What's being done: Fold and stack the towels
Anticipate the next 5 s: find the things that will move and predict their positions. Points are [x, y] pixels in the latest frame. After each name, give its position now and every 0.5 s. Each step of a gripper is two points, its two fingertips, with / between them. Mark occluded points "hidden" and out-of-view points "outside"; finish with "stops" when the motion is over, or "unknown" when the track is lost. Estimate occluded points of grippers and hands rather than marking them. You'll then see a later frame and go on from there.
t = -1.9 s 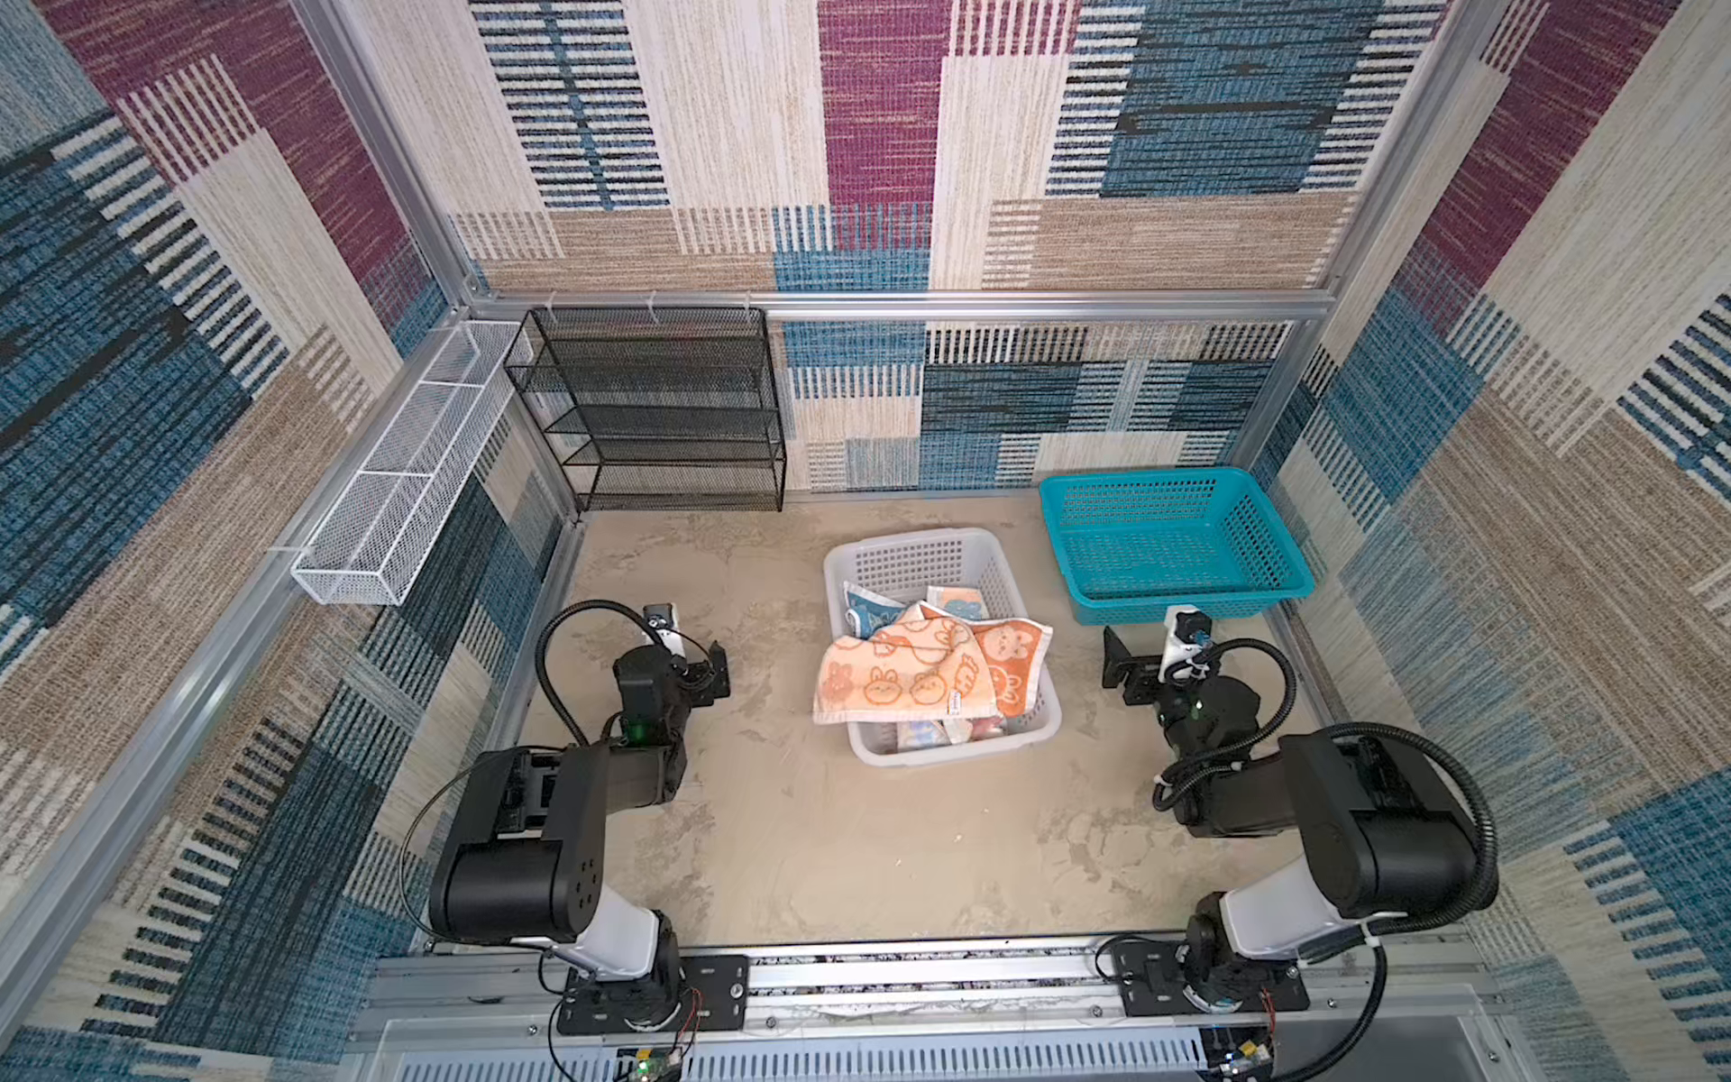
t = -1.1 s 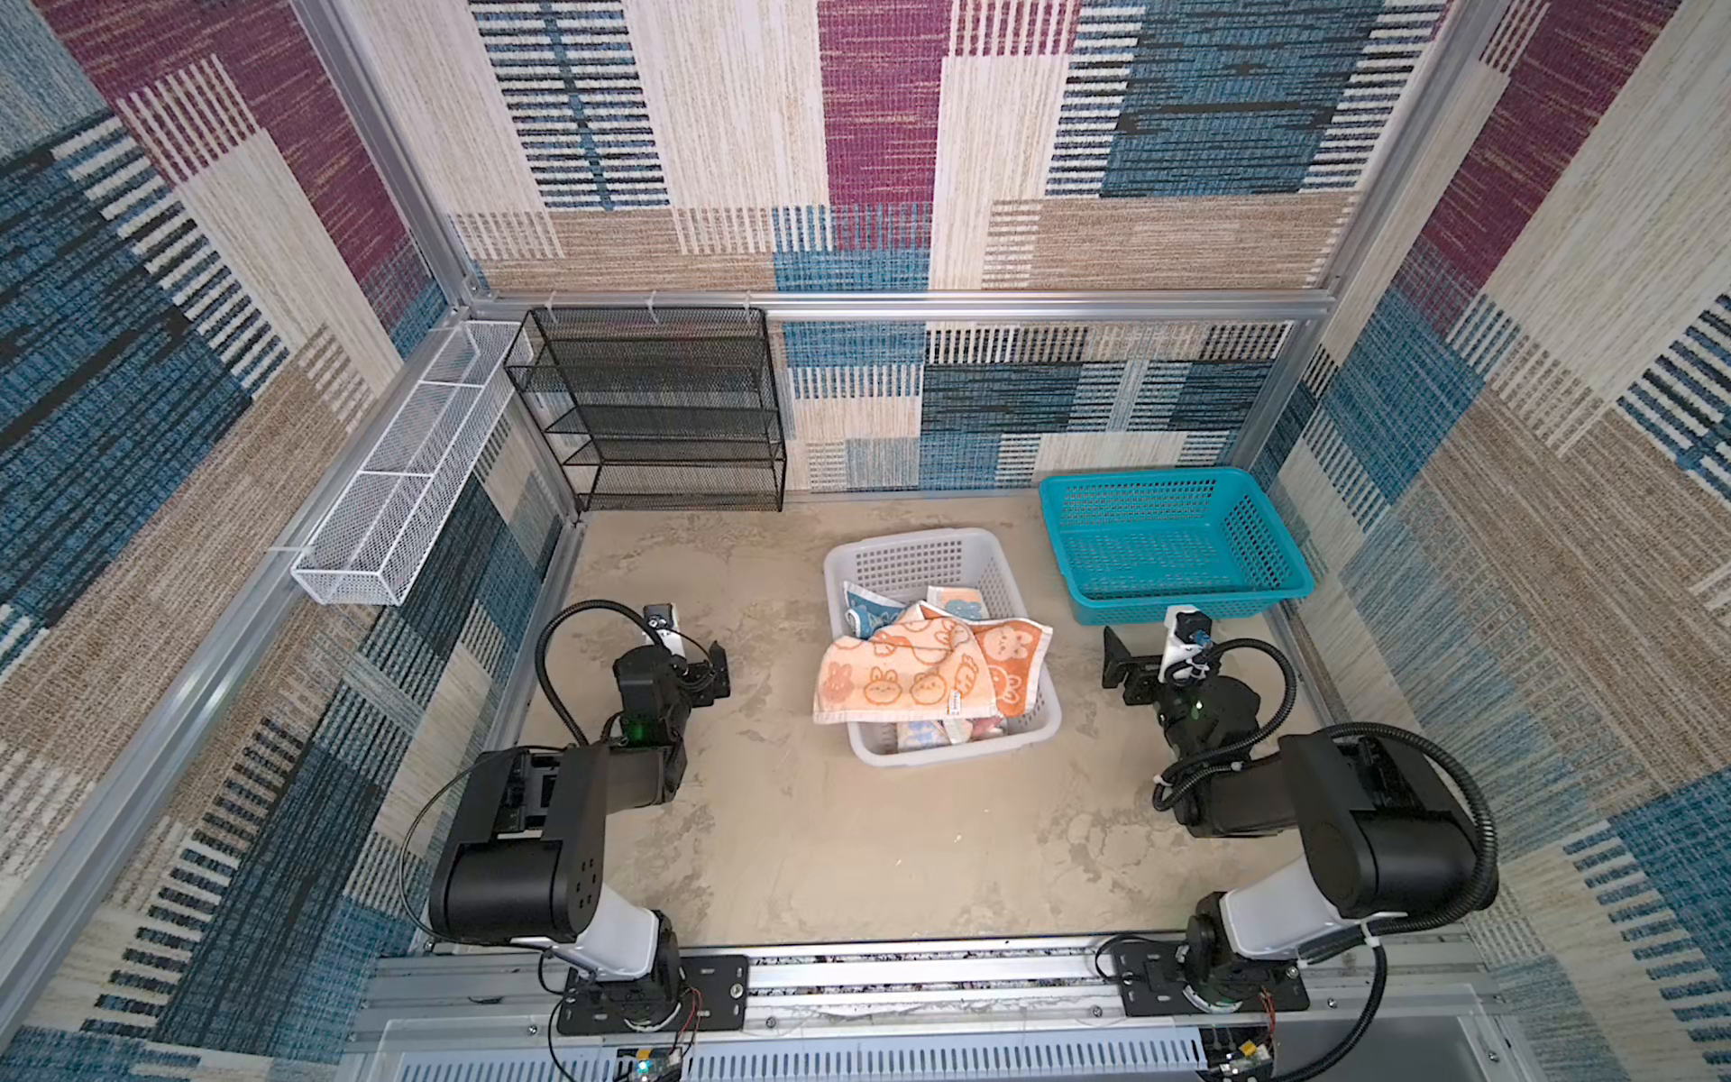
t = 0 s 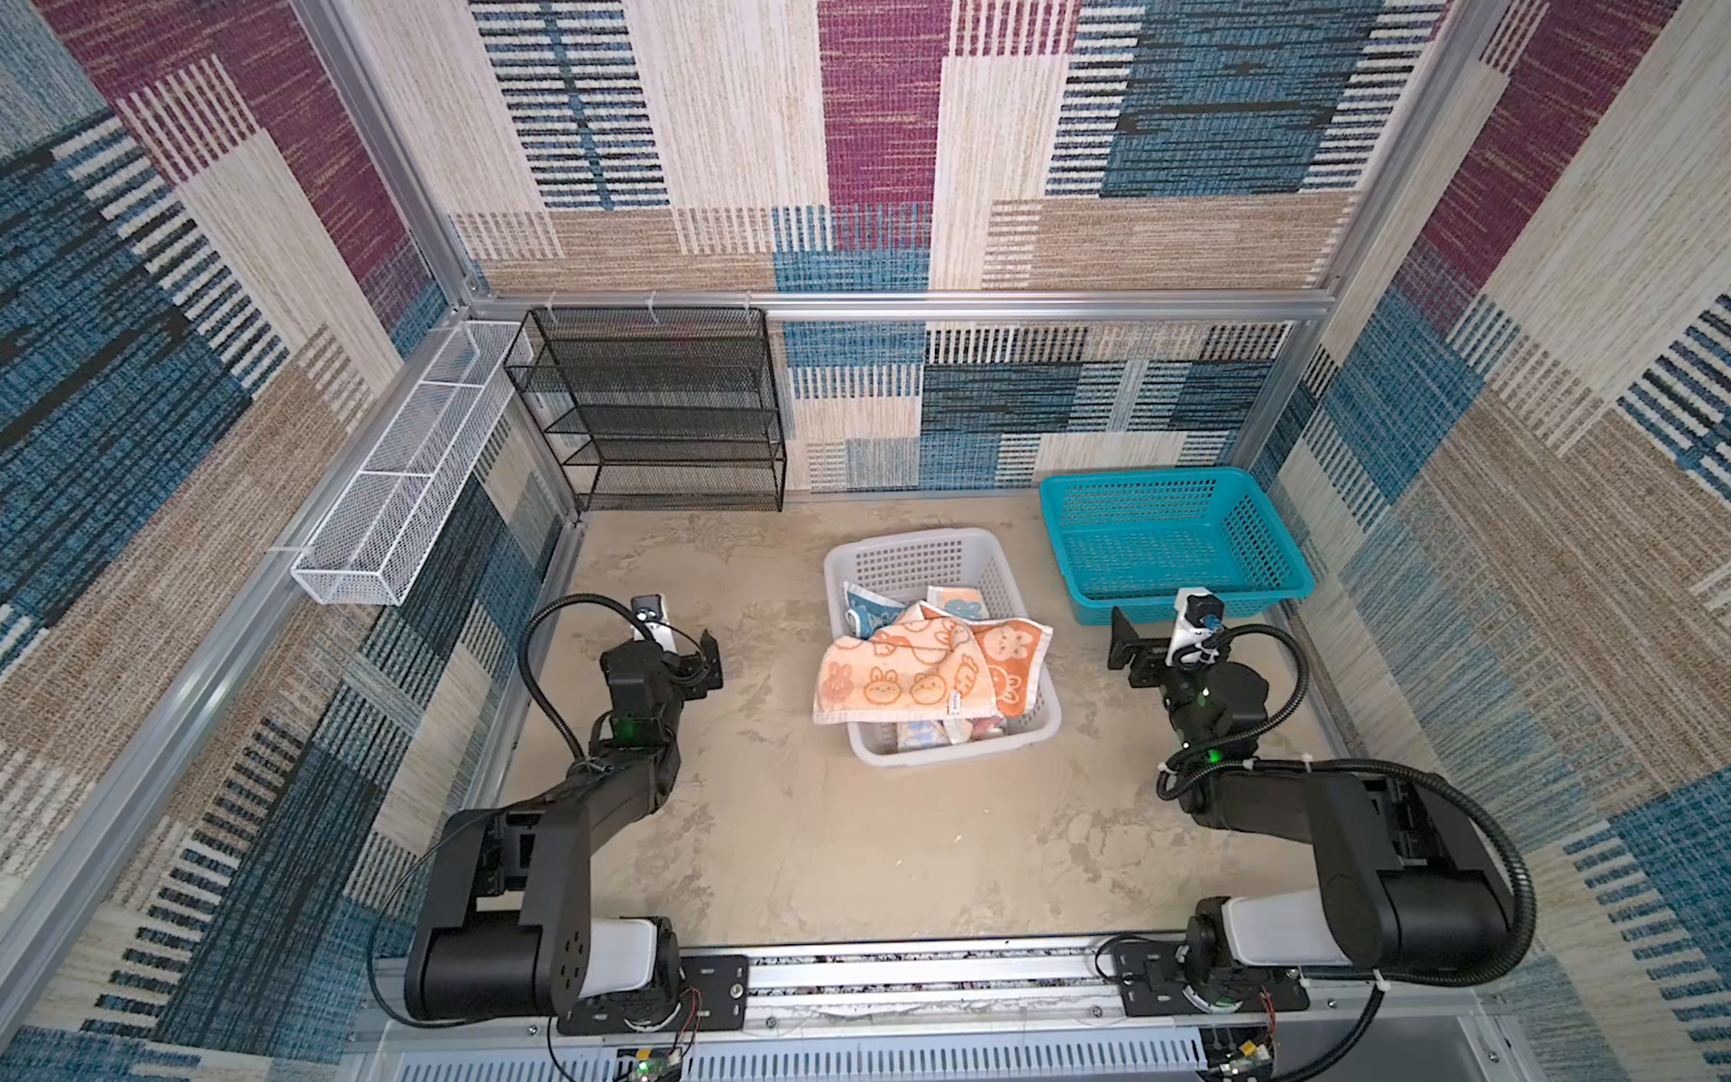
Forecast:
orange bunny towel: [930, 668] [930, 668] [930, 668] [930, 668] [928, 668] [905, 661] [830, 638] [774, 632] [765, 641] [762, 639] [744, 628]
white plastic basket: [939, 644] [939, 644] [939, 644] [939, 644] [936, 644] [911, 639] [828, 617] [766, 612] [760, 617] [756, 617] [738, 618]
blue patterned towel: [906, 622] [906, 622] [906, 622] [906, 622] [904, 622] [880, 616] [802, 596] [745, 593] [738, 598] [738, 598] hidden
robot's left gripper: [636, 643]/[706, 635] [645, 615]/[719, 601] [752, 647]/[819, 636] [792, 672]/[854, 658] [807, 680]/[867, 666] [797, 681]/[859, 666] [749, 661]/[814, 639] [711, 666]/[775, 636] [728, 649]/[793, 625] [751, 662]/[794, 654] [765, 651]/[768, 650]
robot's right gripper: [1115, 610]/[1185, 608] [1142, 582]/[1209, 605] [1076, 606]/[1132, 621] [1022, 666]/[1066, 671] [1019, 655]/[1042, 656] [998, 647]/[1009, 645] [908, 626]/[916, 626] [833, 613]/[847, 615] [843, 559]/[901, 566] [893, 596]/[951, 596] [855, 628]/[909, 627]

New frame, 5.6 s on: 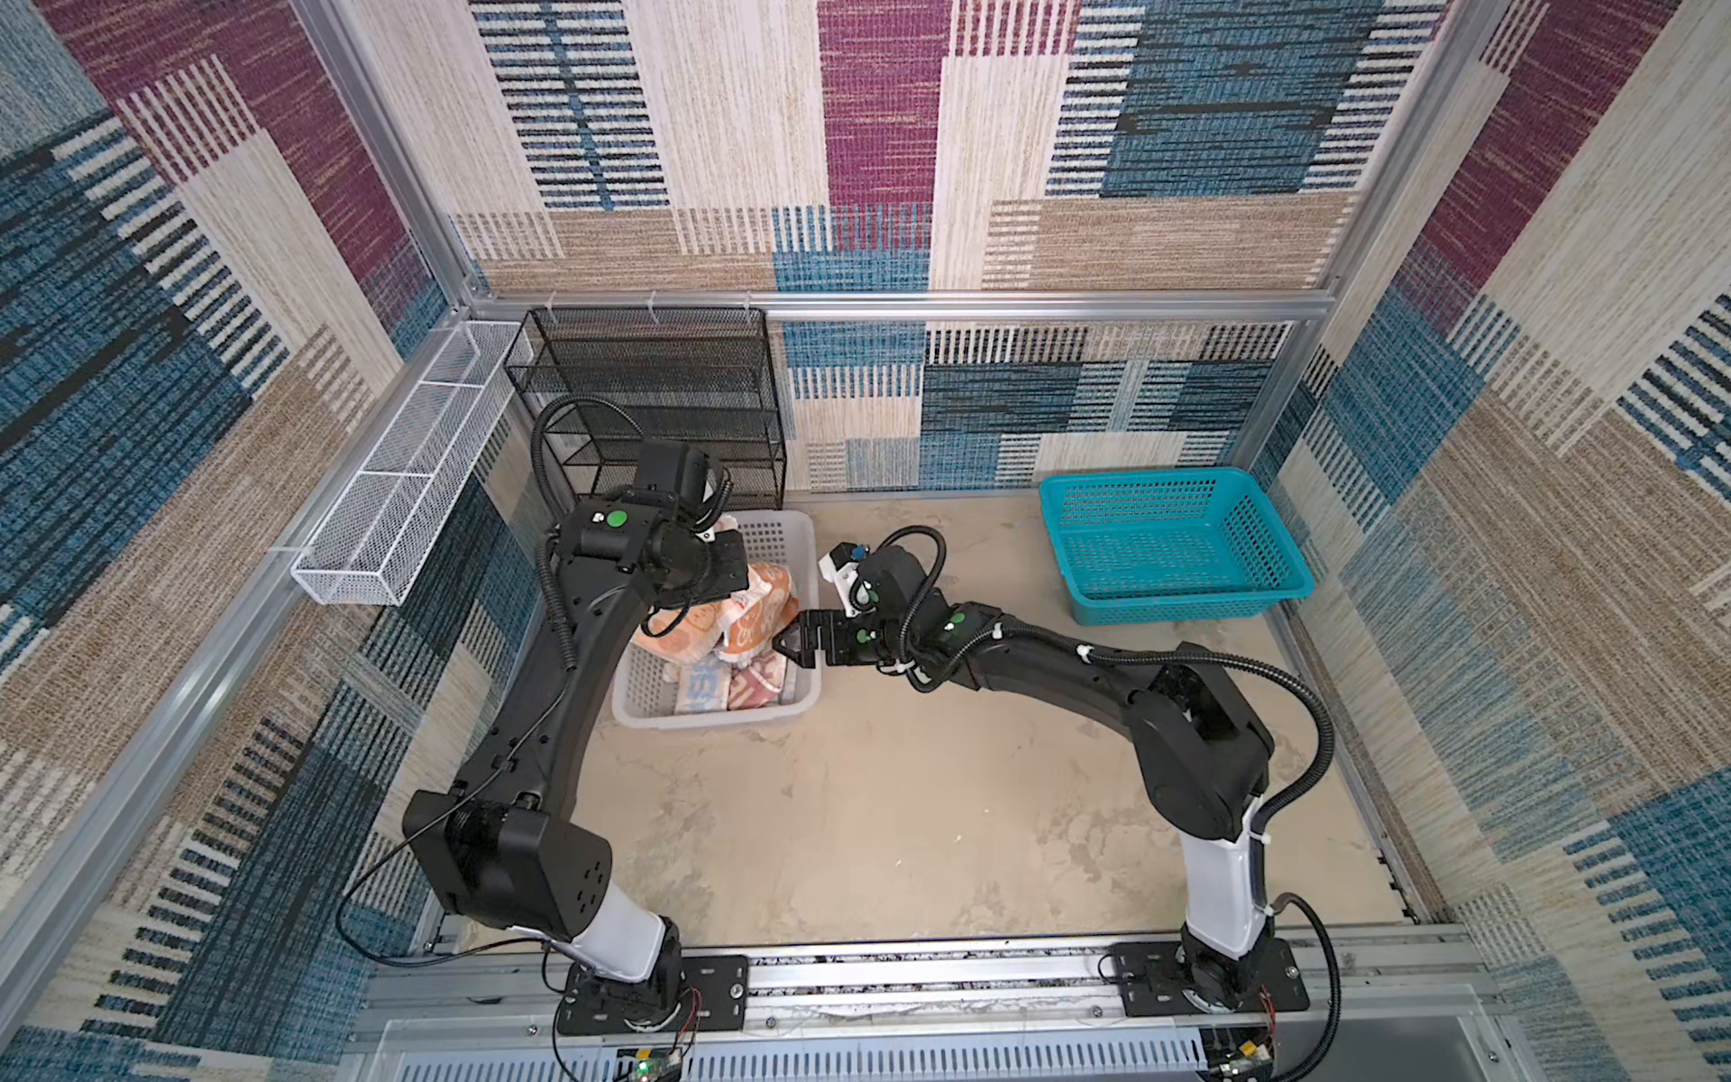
orange bunny towel: [722, 614] [747, 622] [749, 625] [793, 621] [838, 617] [901, 636] [939, 668] [944, 674] [941, 668] [919, 655] [915, 652]
blue patterned towel: hidden [706, 611] [706, 611] [719, 617] [733, 624] stops
robot's left gripper: [727, 581]/[730, 580] [782, 598]/[785, 597] [791, 598]/[793, 597] [788, 600]/[799, 595] [780, 618]/[843, 596] [879, 697]/[949, 700] [884, 733]/[950, 743] [898, 752]/[961, 767] [924, 750]/[947, 753] [893, 692]/[923, 696] [867, 748]/[905, 753]
robot's right gripper: [776, 640]/[826, 639] [817, 600]/[863, 607] [814, 596]/[835, 605] [825, 582]/[827, 583] [923, 533]/[925, 534] [1009, 615]/[1011, 616] [1052, 663]/[1053, 664] [1046, 656]/[1047, 658] [1042, 653]/[1044, 655] [1010, 659]/[1011, 660] [1006, 655]/[1008, 656]

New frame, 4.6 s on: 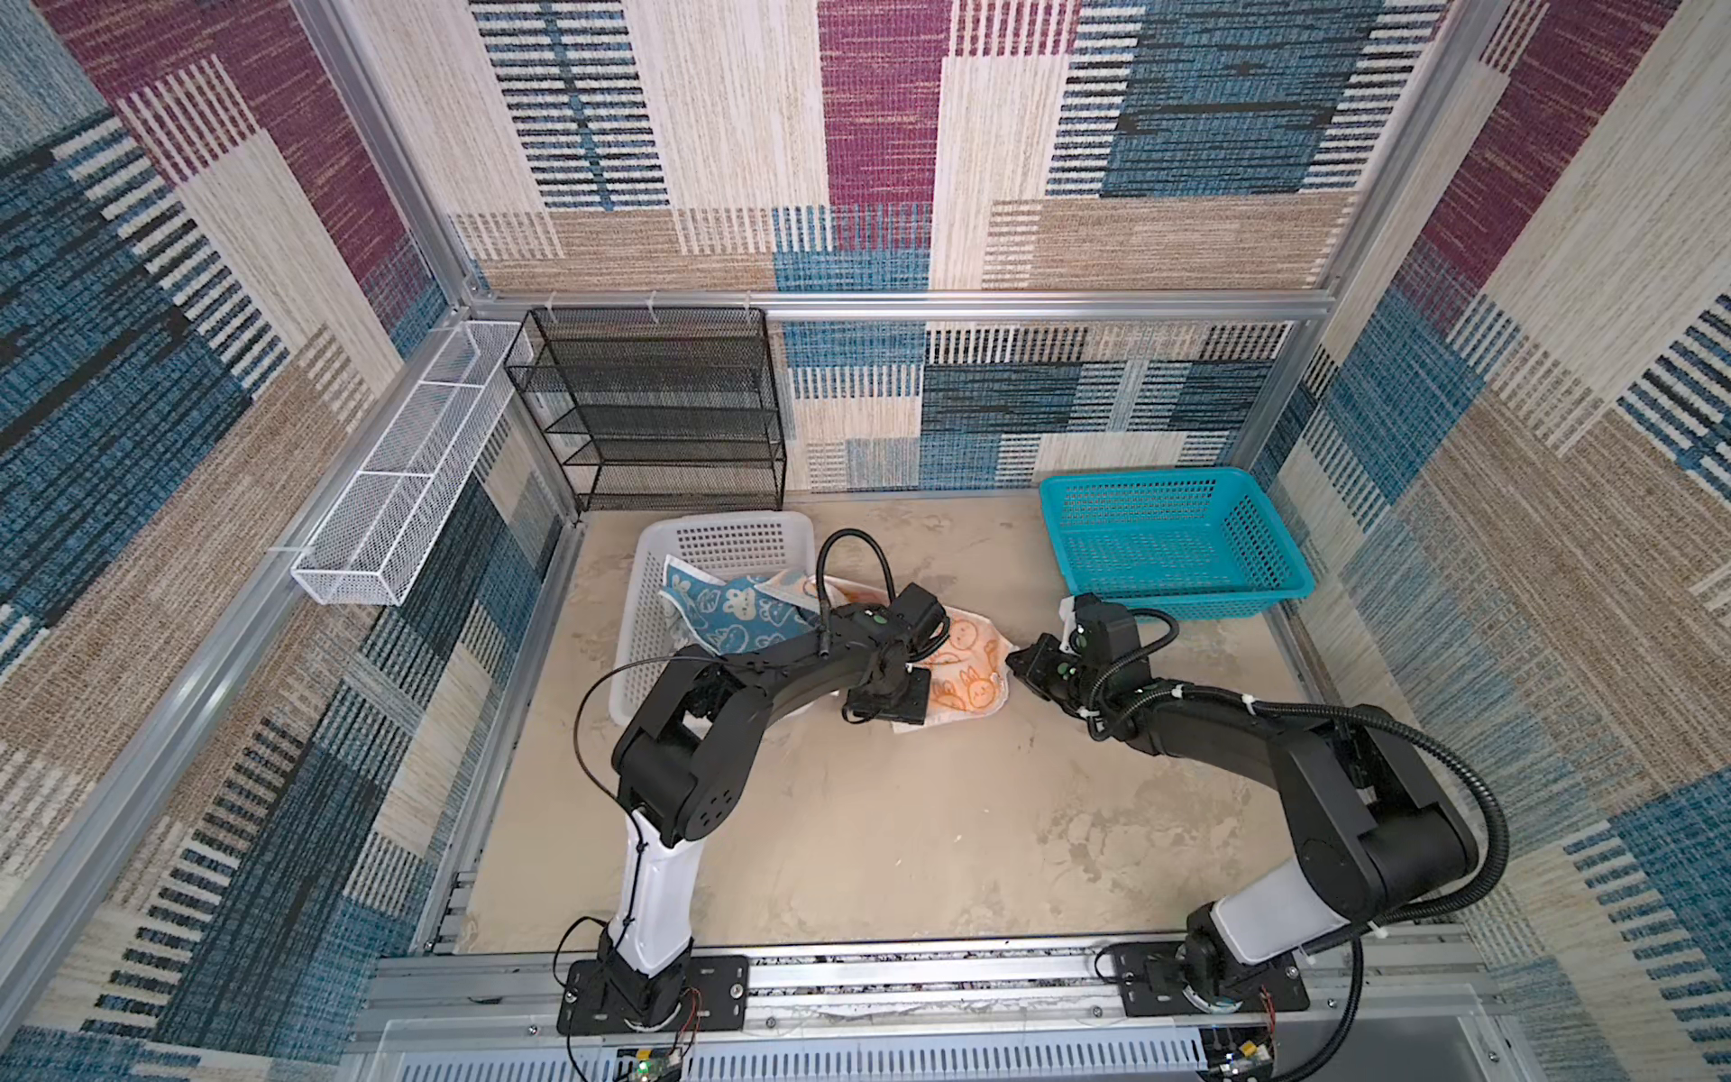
orange bunny towel: [914, 652] [915, 652] [916, 652] [920, 652] [935, 616] [943, 555] [1001, 571] [984, 609] [947, 590] [940, 563] [941, 551]
robot's left gripper: [884, 710]/[918, 714] [871, 745]/[909, 750] [893, 730]/[912, 732] [918, 728]/[920, 728] [915, 655]/[917, 655] [902, 467]/[905, 467] [873, 460]/[875, 460] [855, 491]/[857, 490] [855, 455]/[857, 455] [859, 442]/[860, 442] [869, 401]/[870, 401]
robot's right gripper: [1008, 658]/[1010, 659] [1006, 655]/[1008, 656] [1008, 654]/[1009, 655] [1008, 656]/[1009, 657] [1021, 597]/[1023, 598] [1085, 458]/[1087, 459] [1184, 438]/[1186, 438] [1095, 487]/[1098, 487] [1043, 455]/[1045, 456] [1018, 448]/[1020, 449] [1030, 410]/[1032, 410]

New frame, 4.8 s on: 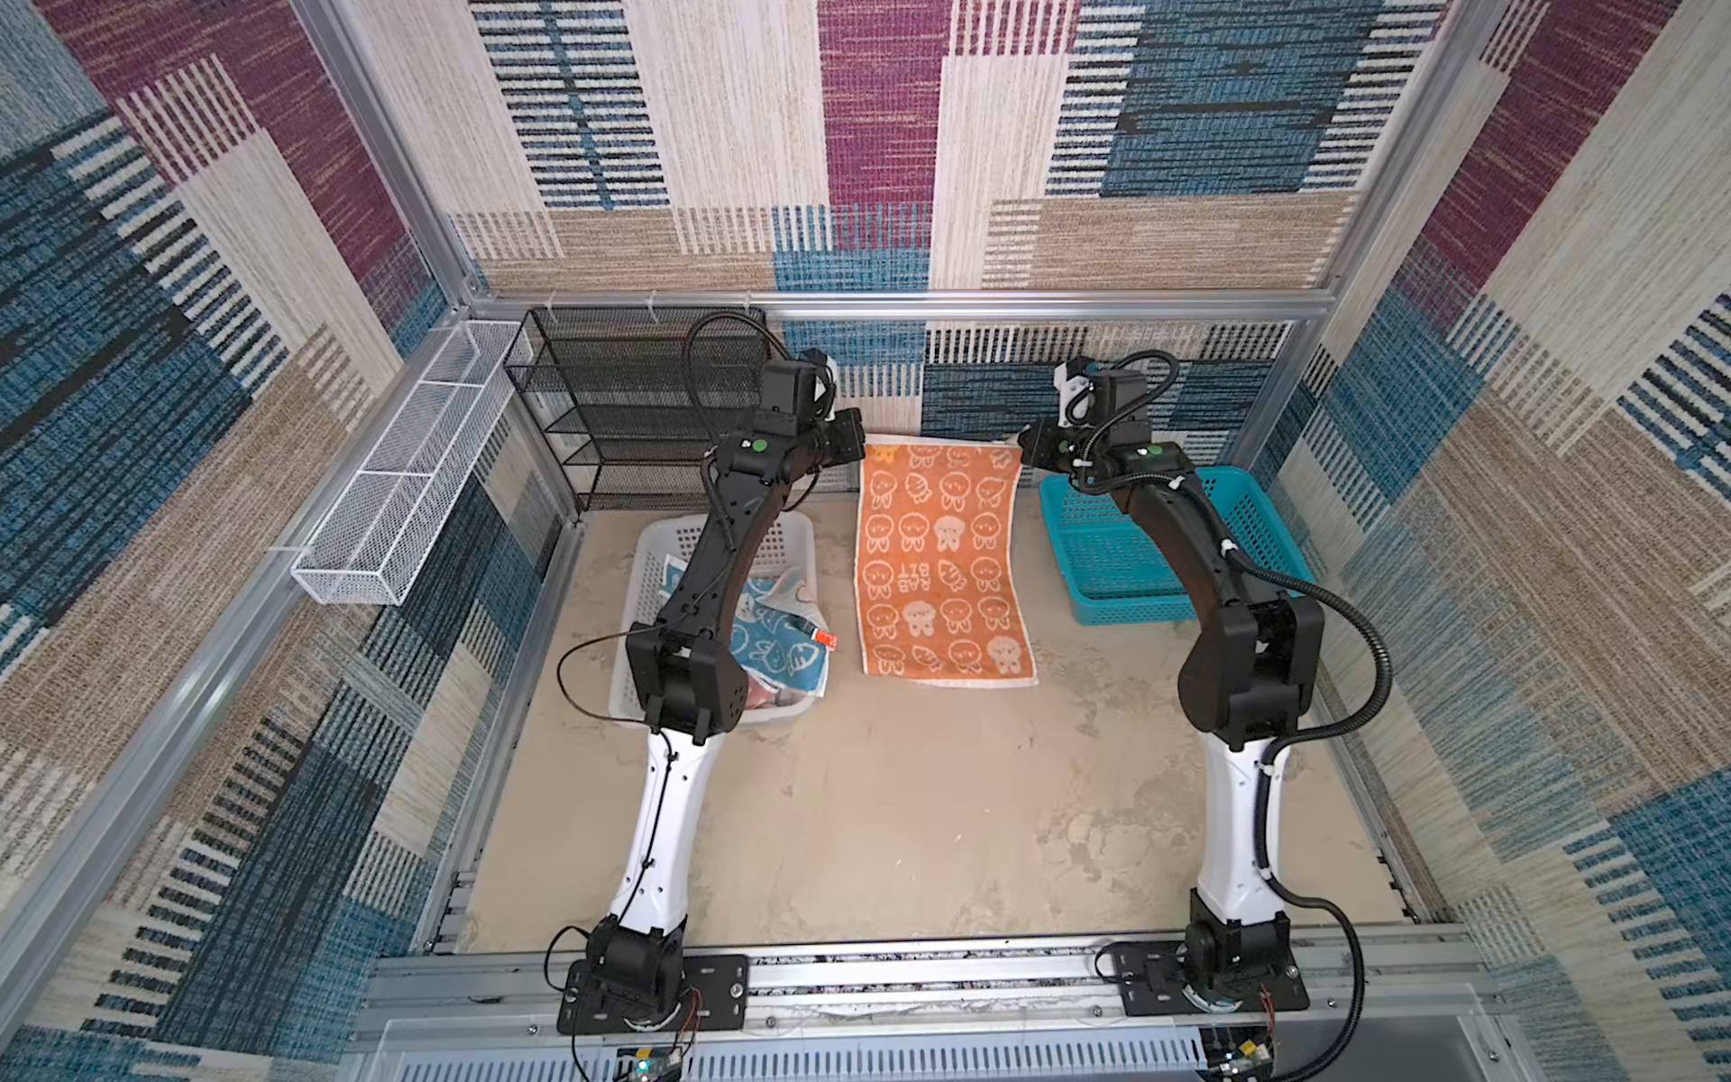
orange bunny towel: [941, 560] [941, 541] [936, 552] [936, 578] [941, 592] [943, 599] [941, 604] [934, 609] [930, 618] [930, 631] [932, 642]
blue patterned towel: [749, 633] [749, 633] [749, 633] [749, 633] [744, 633] [741, 633] [727, 630] [703, 625] stops
robot's left gripper: [859, 433]/[861, 432] [869, 395]/[871, 395] [870, 431]/[872, 431] [855, 546]/[856, 545] [863, 578]/[864, 577] [877, 613]/[879, 613] [864, 632]/[866, 632] [851, 626]/[853, 626] [849, 631]/[850, 632] [850, 626]/[851, 626] [847, 684]/[849, 684]
robot's right gripper: [1024, 436]/[1026, 437] [1033, 407]/[1035, 407] [1024, 443]/[1026, 443] [999, 559]/[1001, 559] [1007, 575]/[1009, 576] [1016, 603]/[1017, 604] [1007, 640]/[1008, 641] [1000, 631]/[1002, 631] [1004, 634]/[1006, 635] [1006, 629]/[1008, 630] [1004, 690]/[1007, 690]

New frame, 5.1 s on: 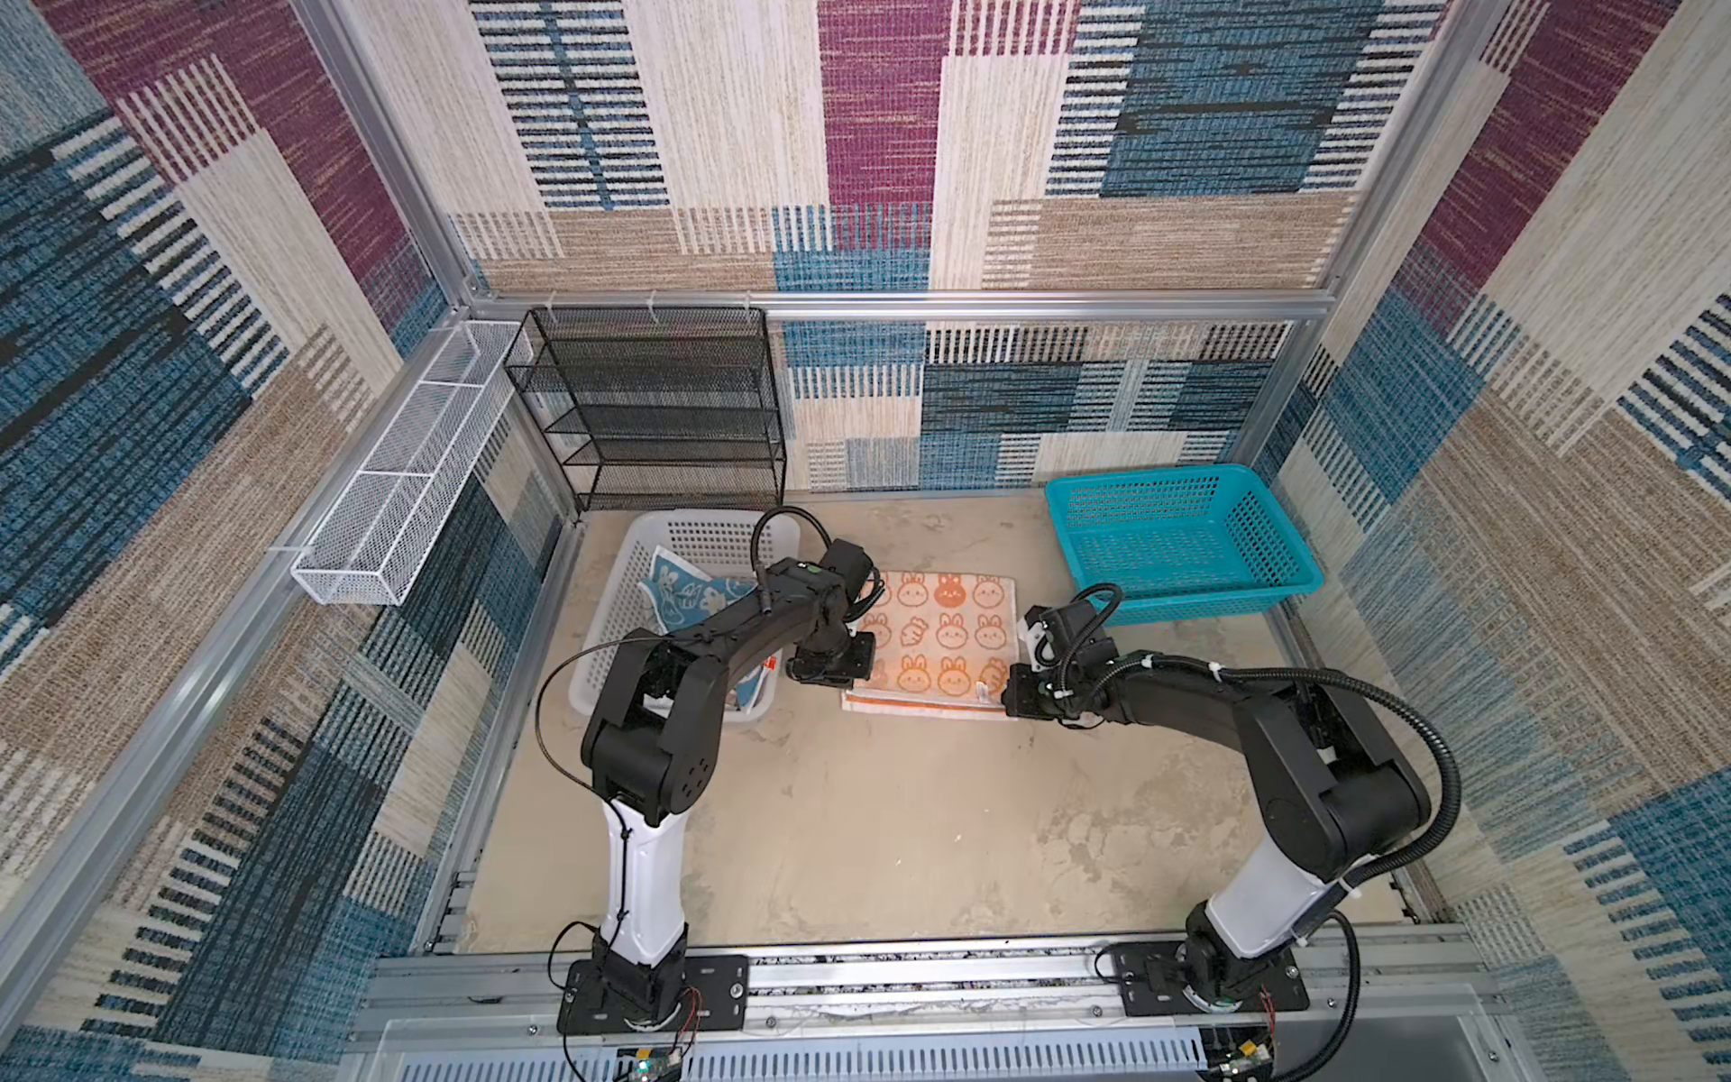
orange bunny towel: [933, 644] [942, 640] [952, 640] [953, 651] [955, 652] [953, 652] [949, 654] [942, 655] [939, 652] [946, 657] [959, 667]
robot's left gripper: [849, 684]/[850, 684] [862, 695]/[863, 695] [881, 676]/[882, 676] [875, 694]/[877, 694] [871, 694]/[880, 694] [835, 650]/[903, 656] [825, 654]/[893, 656] [819, 676]/[886, 677] [791, 672]/[860, 677] [815, 648]/[884, 650] [897, 604]/[958, 592]
robot's right gripper: [1005, 698]/[1007, 698] [1008, 687]/[1009, 688] [1027, 653]/[1030, 653] [1025, 698]/[1027, 699] [1006, 688]/[1031, 690] [1001, 646]/[1059, 651] [975, 672]/[1025, 681] [972, 691]/[1020, 700] [975, 695]/[1022, 701] [979, 694]/[1027, 701] [994, 597]/[1046, 608]

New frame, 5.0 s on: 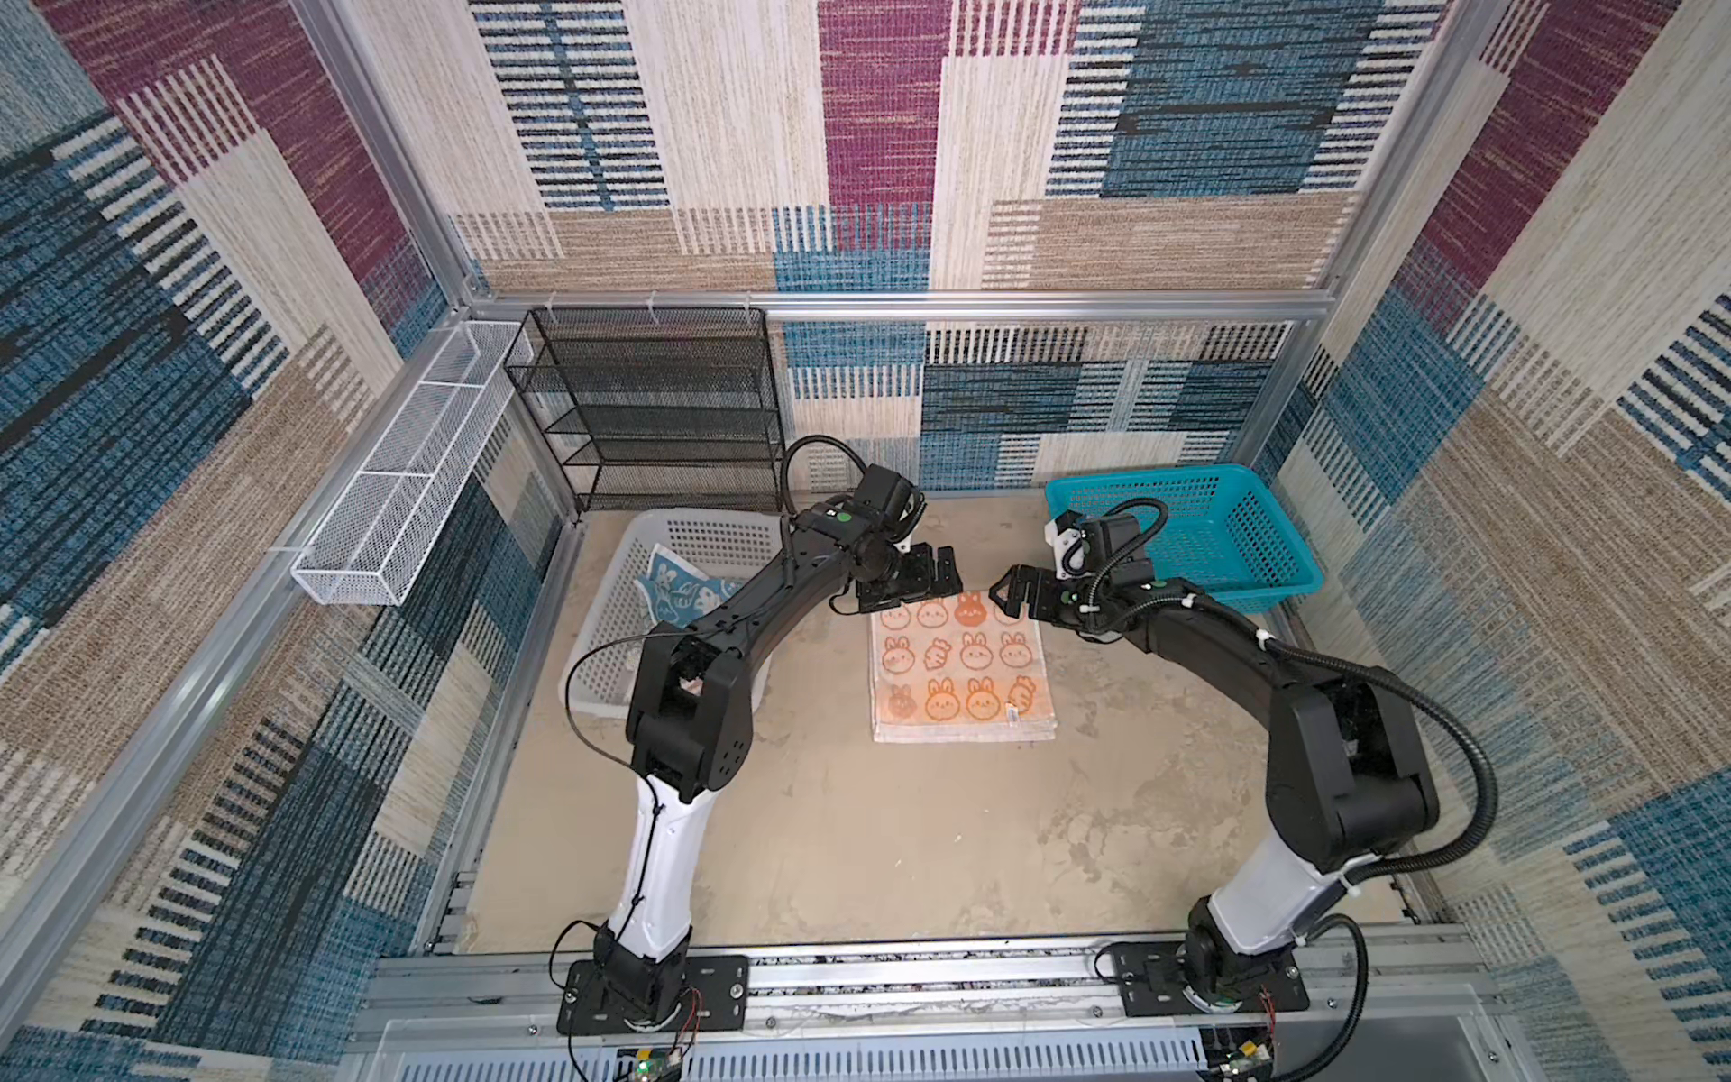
orange bunny towel: [960, 668] [960, 668] [951, 687] [945, 709] stops
robot's left gripper: [901, 602]/[961, 589] [887, 607]/[939, 586] [870, 635]/[922, 616] [854, 625]/[914, 612] [836, 641]/[897, 633] [836, 642]/[897, 635] [830, 638]/[890, 634] [834, 637]/[876, 637] [840, 641]/[858, 642] [849, 641]/[851, 641] [849, 618]/[851, 618]
robot's right gripper: [992, 593]/[1044, 604] [970, 597]/[1017, 613] [964, 617]/[1010, 628] [981, 612]/[1034, 619] [995, 636]/[1036, 638] [1001, 633]/[1024, 635] [1006, 637]/[1013, 637] stops

